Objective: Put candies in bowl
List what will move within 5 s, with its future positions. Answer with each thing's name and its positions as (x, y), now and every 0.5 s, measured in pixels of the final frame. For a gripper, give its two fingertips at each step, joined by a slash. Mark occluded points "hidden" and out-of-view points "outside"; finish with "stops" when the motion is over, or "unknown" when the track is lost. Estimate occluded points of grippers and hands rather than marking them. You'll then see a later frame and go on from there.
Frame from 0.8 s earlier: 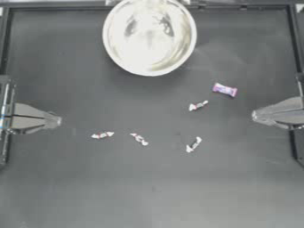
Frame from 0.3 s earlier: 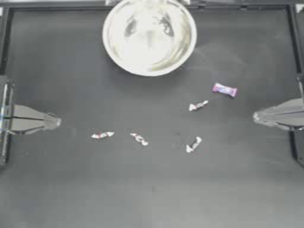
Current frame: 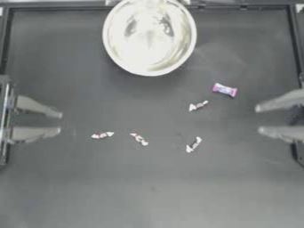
white and red wrapped candy: (103, 135) (103, 135) (103, 135) (103, 135) (103, 135) (103, 135) (103, 135) (102, 133) (102, 132) (110, 108) (117, 76)
left gripper: (62, 116)/(60, 130) (66, 98)/(65, 132) (77, 101)/(77, 133) (88, 104)/(90, 133) (95, 109)/(98, 136) (98, 115)/(101, 140) (100, 122)/(103, 145) (101, 126)/(103, 139) (102, 130)/(103, 135) (109, 105)/(110, 110) (116, 73)/(117, 79)
right gripper: (256, 109)/(258, 130) (254, 99)/(260, 139) (253, 99)/(259, 138) (252, 100)/(258, 138) (252, 100)/(258, 138) (254, 100)/(260, 138) stops

